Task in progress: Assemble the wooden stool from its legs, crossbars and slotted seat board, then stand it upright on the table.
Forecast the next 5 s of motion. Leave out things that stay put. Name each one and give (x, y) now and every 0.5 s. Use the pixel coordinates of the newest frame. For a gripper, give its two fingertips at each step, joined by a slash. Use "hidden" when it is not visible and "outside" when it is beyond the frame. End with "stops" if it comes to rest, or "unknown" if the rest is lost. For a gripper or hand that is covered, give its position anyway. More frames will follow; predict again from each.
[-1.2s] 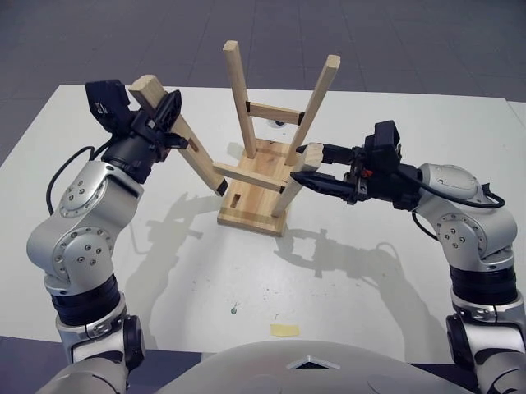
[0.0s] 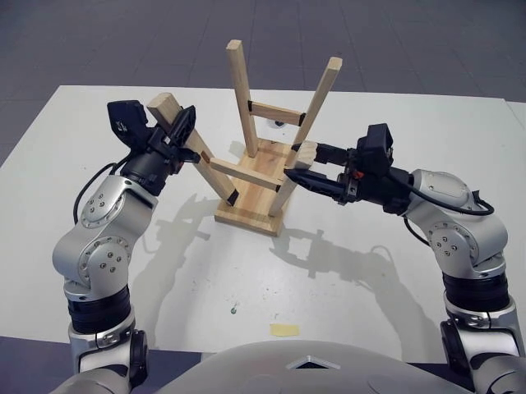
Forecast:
wooden stool frame: (271, 162) (270, 160) (269, 158) (292, 163) (310, 174) (304, 174) (302, 172) (302, 172) (301, 169) (295, 174) (292, 178)
wooden stool leg: (198, 151) (201, 151) (205, 151) (227, 154) (243, 154) (242, 160) (236, 163) (235, 163) (236, 166) (223, 162) (214, 158)
left gripper: (194, 106)/(166, 108) (200, 108)/(173, 109) (206, 110)/(179, 111) (235, 114)/(209, 111) (257, 117)/(240, 111) (256, 125)/(238, 118) (251, 141)/(230, 134) outside (228, 39)/(170, 35) (186, 34)/(126, 37) (146, 64)/(85, 69)
right gripper: (284, 171)/(291, 147) (279, 172)/(287, 148) (274, 172)/(284, 149) (316, 55)/(326, 42) (248, 167)/(261, 143) (282, 145)/(288, 133) (378, 0)/(396, 0) (372, 4)/(385, 0) (383, 66)/(391, 61) (322, 184)/(330, 159) (303, 200)/(318, 175)

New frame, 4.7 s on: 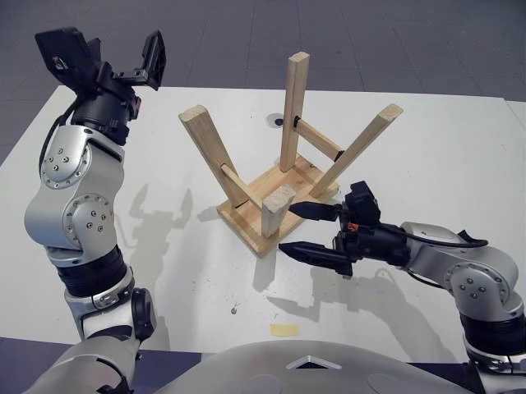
wooden stool frame: (292, 178) (292, 178) (272, 188) (260, 187) (263, 185) (268, 182) (267, 173) (260, 161) (263, 164) (265, 167) (270, 122)
wooden stool leg: (214, 158) (214, 158) (202, 145) (206, 140) (210, 137) (221, 147) (226, 162) (217, 162) (220, 166) (224, 170) (224, 157)
left gripper: (158, 30)/(97, 39) (138, 86)/(77, 89) (119, 129)/(61, 130) (186, 258)/(159, 228) (214, 239)/(197, 218) (231, 210)/(219, 198) (206, 160)/(195, 158) (180, 140)/(173, 139) (205, 173)/(196, 166) (231, 207)/(219, 193) (212, 116)/(206, 121)
right gripper: (279, 246)/(288, 208) (319, 169)/(338, 154) (321, 245)/(322, 212) (327, 234)/(339, 207) (316, 233)/(325, 213) (313, 219)/(321, 208) (321, 186)/(329, 181) (321, 172)/(329, 168) (314, 191)/(324, 182) (307, 210)/(318, 197) (332, 122)/(336, 127)

